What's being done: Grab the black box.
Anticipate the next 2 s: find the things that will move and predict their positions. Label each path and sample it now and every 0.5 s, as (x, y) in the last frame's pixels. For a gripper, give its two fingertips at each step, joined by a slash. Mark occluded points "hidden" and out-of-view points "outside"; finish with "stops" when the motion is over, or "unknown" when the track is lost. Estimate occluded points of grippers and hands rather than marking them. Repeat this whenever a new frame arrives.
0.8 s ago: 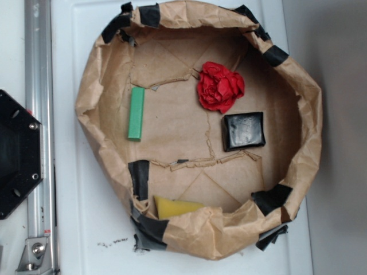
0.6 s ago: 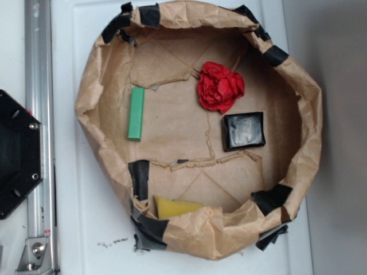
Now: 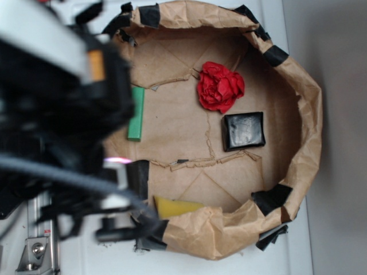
black robot gripper: (77, 137)/(127, 133) (192, 104)/(244, 101) (194, 104)/(244, 102) (205, 114)/(255, 112) (216, 123)/(267, 121)

